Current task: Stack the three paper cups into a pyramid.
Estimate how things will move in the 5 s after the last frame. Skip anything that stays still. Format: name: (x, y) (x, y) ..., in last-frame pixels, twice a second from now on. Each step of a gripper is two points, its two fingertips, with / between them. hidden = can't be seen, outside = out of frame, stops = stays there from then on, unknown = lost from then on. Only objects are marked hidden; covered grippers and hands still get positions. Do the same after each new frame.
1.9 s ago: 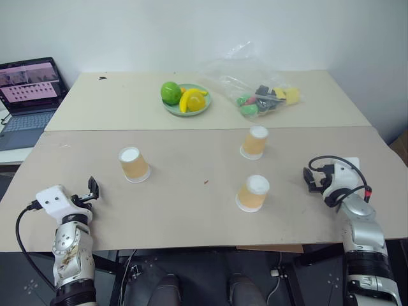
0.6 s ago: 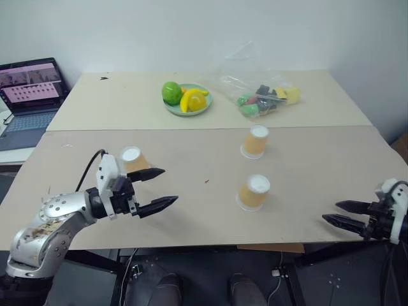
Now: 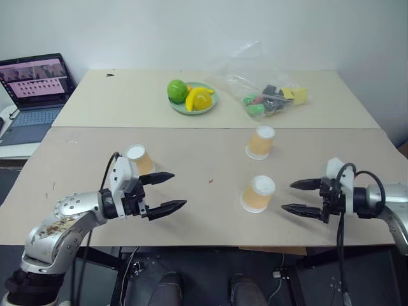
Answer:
tan paper cup: (257, 194) (257, 194) (257, 193) (243, 184) (209, 166) (204, 164) (207, 164) (207, 164) (205, 164) stops
tan paper cup: (259, 143) (259, 143) (259, 143) (259, 143) (256, 142) (255, 142) (256, 142) (254, 141) (250, 138) (247, 136) (244, 136)
tan paper cup: (140, 162) (140, 162) (140, 162) (139, 162) (137, 163) (135, 164) (137, 163) (136, 163) (135, 163) (133, 164) (132, 164)
left gripper: (187, 201)/(175, 175) (186, 199)/(173, 173) (185, 195)/(171, 170) (185, 194)/(171, 169) (185, 193)/(171, 170) (185, 193)/(170, 171) (185, 188)/(170, 167) (184, 187)/(169, 165) (183, 186)/(168, 165) (182, 185)/(168, 164) (180, 184)/(165, 163)
right gripper: (281, 207)/(289, 185) (265, 199)/(272, 175) (256, 196)/(264, 173) (238, 186)/(247, 166) (203, 168)/(212, 148) (199, 171)/(209, 147) (225, 157)/(233, 133) (234, 148)/(245, 128) (239, 140)/(252, 125) (243, 133)/(259, 122) (237, 129)/(252, 120)

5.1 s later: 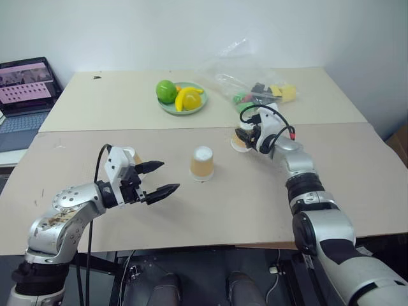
tan paper cup: (244, 136) (249, 131) (229, 170) (224, 166) (221, 166) (224, 167) (227, 167) stops
tan paper cup: (131, 164) (131, 164) (131, 164) (130, 165) (130, 165) (133, 164) (136, 163) (139, 162) (138, 159) stops
left gripper: (180, 184)/(164, 163) (180, 184)/(164, 163) (182, 184)/(166, 163) (179, 184)/(163, 163) (179, 184)/(163, 163) (166, 180)/(145, 168) (152, 176)/(126, 173) (140, 170)/(110, 173) (147, 161)/(119, 163) (149, 155)/(123, 156) (149, 150)/(125, 150)
right gripper: (236, 129)/(251, 120) (242, 128)/(258, 115) (224, 169)/(234, 152) (217, 167)/(228, 150) (214, 171)/(225, 149) (233, 173)/(245, 152) (252, 175)/(265, 155) (269, 182)/(281, 161) (265, 189)/(273, 165) stops

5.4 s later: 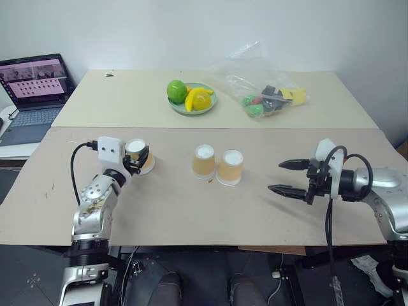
tan paper cup: (140, 157) (189, 126) (212, 129) (213, 137) (214, 139) (214, 139) (214, 139) (212, 138) (211, 140) (214, 141) (218, 142)
left gripper: (149, 146)/(126, 145) (197, 115)/(181, 105) (221, 121)/(210, 105) (224, 132)/(215, 114) (224, 134)/(215, 116) (225, 134)/(215, 116) (225, 136)/(215, 116) (222, 133)/(215, 115) (195, 36)/(182, 32) (134, 60)/(115, 63) (80, 146)/(52, 155)
right gripper: (268, 187)/(278, 165) (266, 187)/(278, 168) (267, 187)/(283, 168) (267, 189)/(283, 171) (269, 190)/(286, 172) (268, 189)/(285, 171) (268, 189)/(285, 171) (268, 187)/(285, 170) (267, 185)/(284, 168) (275, 176)/(295, 163) (289, 163)/(314, 155)

